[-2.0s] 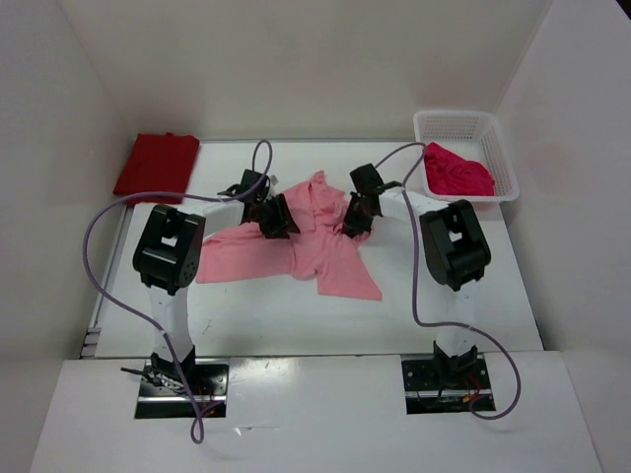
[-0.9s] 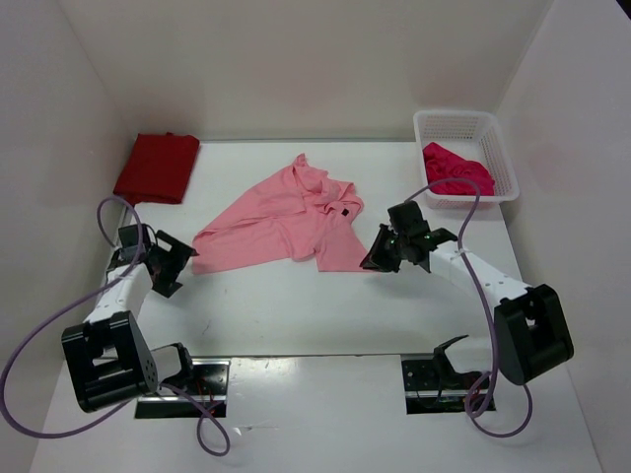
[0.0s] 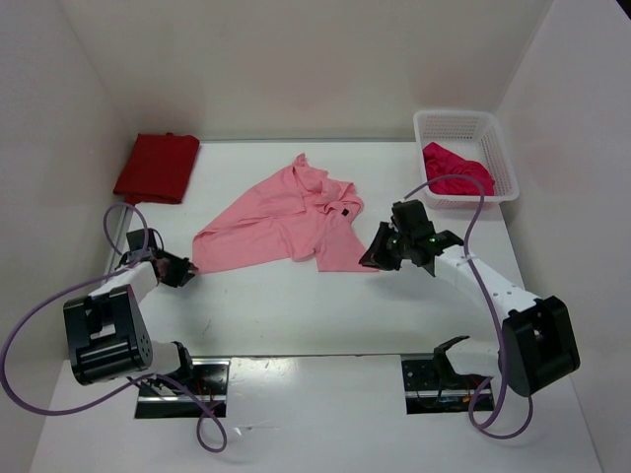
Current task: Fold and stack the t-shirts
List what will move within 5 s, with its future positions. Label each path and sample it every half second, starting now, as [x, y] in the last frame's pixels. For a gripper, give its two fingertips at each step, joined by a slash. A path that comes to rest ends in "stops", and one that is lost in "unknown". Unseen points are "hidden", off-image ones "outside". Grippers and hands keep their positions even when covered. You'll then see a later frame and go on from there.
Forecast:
pink t-shirt: [290, 223] [289, 223] [289, 222] [289, 222] [289, 222] [289, 222] [291, 221] [341, 151] [332, 134] [297, 135] [315, 96]
robot's left gripper: [192, 273]/[194, 268] [190, 266]/[190, 266] [185, 244]/[185, 244] [188, 241]/[188, 241] [188, 241]/[188, 241] [188, 241]/[188, 241] [201, 231]/[201, 231] [177, 91]/[177, 91] [125, 57]/[125, 57] [177, 128]/[177, 128] [129, 63]/[129, 63]
robot's right gripper: [360, 262]/[362, 263] [364, 262]/[373, 267] [370, 275]/[380, 281] [377, 266]/[383, 270] [375, 263]/[378, 265] [376, 266]/[380, 268] [378, 250]/[378, 250] [444, 82]/[444, 82] [493, 23]/[493, 23] [377, 77]/[377, 77] outside

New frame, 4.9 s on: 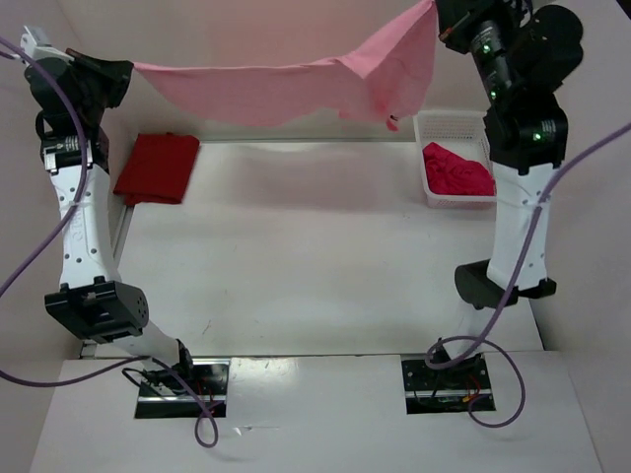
pink t-shirt: [317, 82] [306, 156] [300, 212] [303, 219] [303, 207] [303, 205] stops
robot's left gripper: [131, 62]/[131, 62] [177, 191]/[177, 191] [178, 265]/[178, 265] [182, 253]/[182, 253] [186, 227]/[186, 227] [193, 220]/[193, 220] [190, 209]/[192, 207] [186, 225]/[191, 218] [199, 243]/[200, 240] [201, 238]/[201, 238] [200, 237]/[200, 237]
robot's right gripper: outside [383, 215]/[383, 215] [390, 282]/[390, 282] [392, 267]/[392, 267] [388, 206]/[388, 206] [391, 189]/[391, 189] [393, 190]/[393, 190] [401, 211]/[401, 211] [398, 234]/[403, 236] [398, 240]/[398, 240] [396, 237]/[403, 241]

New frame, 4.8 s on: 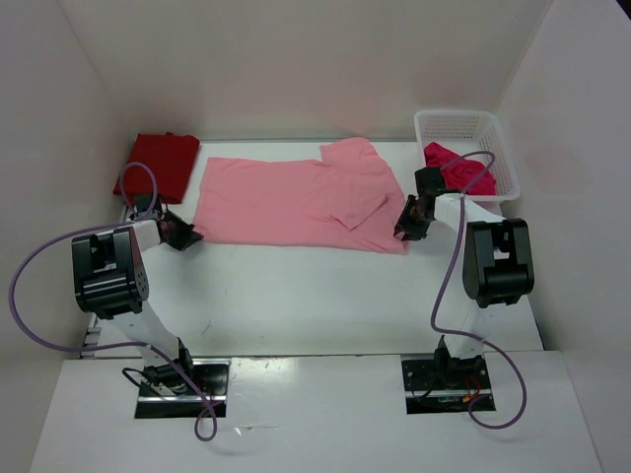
pink t-shirt: [304, 200] [304, 200] [304, 200] [304, 200] [302, 203] [299, 208] [298, 217] stops
robot's left gripper: [200, 237]/[200, 237] [200, 237]/[200, 237] [200, 237]/[200, 237] [199, 237]/[199, 237] [199, 238]/[199, 238] [194, 252]/[194, 252] [183, 264]/[185, 260] [235, 236]/[238, 233] [265, 252]/[268, 250] stops
robot's right gripper: [396, 234]/[403, 238] [398, 239]/[398, 239] [402, 217]/[403, 217] [406, 226]/[406, 226] [403, 247]/[403, 247] [401, 256]/[401, 256] [401, 259]/[403, 261] [356, 235]/[363, 238] [347, 243]/[351, 245] [345, 237]/[345, 237] [329, 207]/[332, 209]

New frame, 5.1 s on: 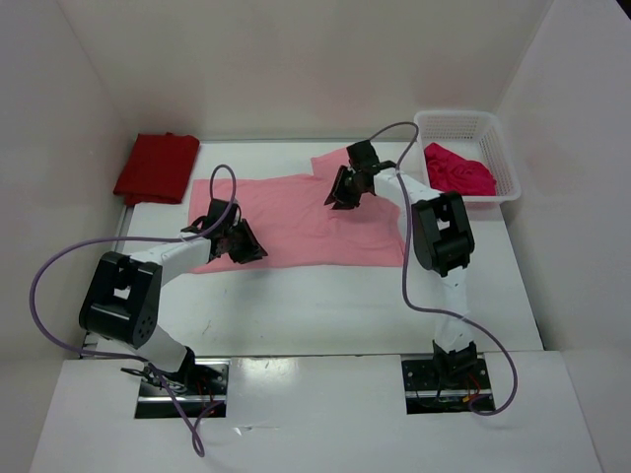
pink t-shirt: [298, 217] [298, 217] [298, 217] [298, 217] [298, 218] [303, 244] [305, 255] stops
robot's left gripper: [262, 256]/[266, 254] [267, 247]/[271, 246] [271, 251]/[275, 249] [270, 250]/[273, 248] [255, 263]/[258, 261] [259, 300]/[262, 298] [224, 200]/[224, 200] [193, 206]/[200, 200] [194, 206]/[199, 202] [197, 206]/[200, 204] [200, 207]/[200, 207]
robot's right gripper: [326, 205]/[332, 208] [343, 230]/[343, 230] [328, 196]/[331, 197] [350, 234]/[350, 234] [363, 259]/[363, 259] [367, 301]/[367, 301] [361, 234]/[361, 234] [355, 246]/[355, 246] [355, 250]/[355, 250] [344, 220]/[350, 222] [351, 170]/[364, 175]

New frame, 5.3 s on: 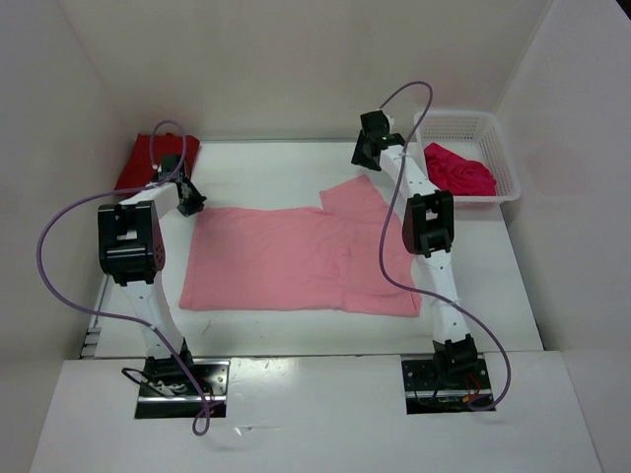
pink t-shirt: [305, 255] [305, 255] [305, 255] [304, 258] [303, 271] stops
robot's left gripper: [201, 208]/[201, 208] [202, 209]/[202, 209] [202, 208]/[202, 208] [195, 203]/[195, 203] [188, 225]/[188, 225] [187, 243]/[190, 240] [202, 227]/[206, 222] [220, 250]/[224, 245] [219, 246]/[223, 242] stops
robot's right gripper: [357, 164]/[368, 168] [362, 175]/[368, 176] [368, 176]/[368, 176] [390, 192]/[390, 192] [406, 245]/[406, 245] [411, 261]/[413, 261] [380, 254]/[380, 254] [338, 247]/[351, 249] [343, 253]/[344, 253] [345, 264]/[348, 264] [344, 255]/[354, 254]

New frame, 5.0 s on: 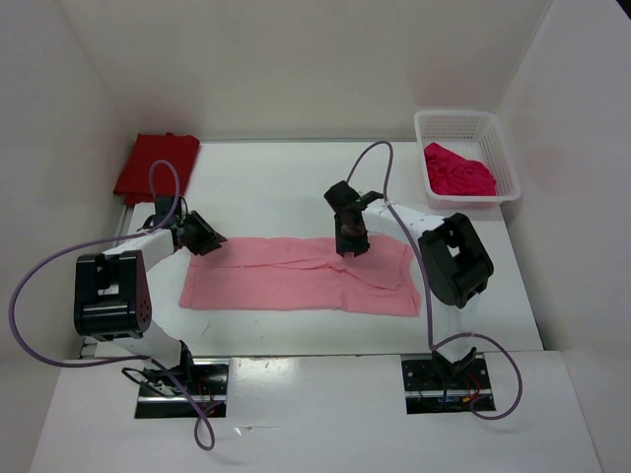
pink t-shirt: [303, 274] [302, 274] [302, 275] [302, 275] [301, 275] [299, 277] [296, 271] [283, 237] [282, 235] stops
robot's left gripper: [221, 244]/[225, 239] [221, 244]/[225, 239] [221, 243]/[225, 238] [221, 236]/[225, 231] [214, 246]/[217, 240] [202, 246]/[205, 237] [238, 214]/[243, 208] [247, 231]/[254, 226] [254, 235]/[255, 234] [228, 220]/[228, 220] [235, 218]/[238, 216]
robot's right gripper: [344, 255]/[354, 254] [348, 258]/[348, 258] [344, 285]/[346, 285] [348, 277]/[348, 277] [375, 290]/[375, 290] [377, 287]/[377, 287] [370, 260]/[370, 260] [323, 178]/[323, 178] [307, 173]/[308, 173] [267, 284]/[282, 286] [275, 275]/[275, 275]

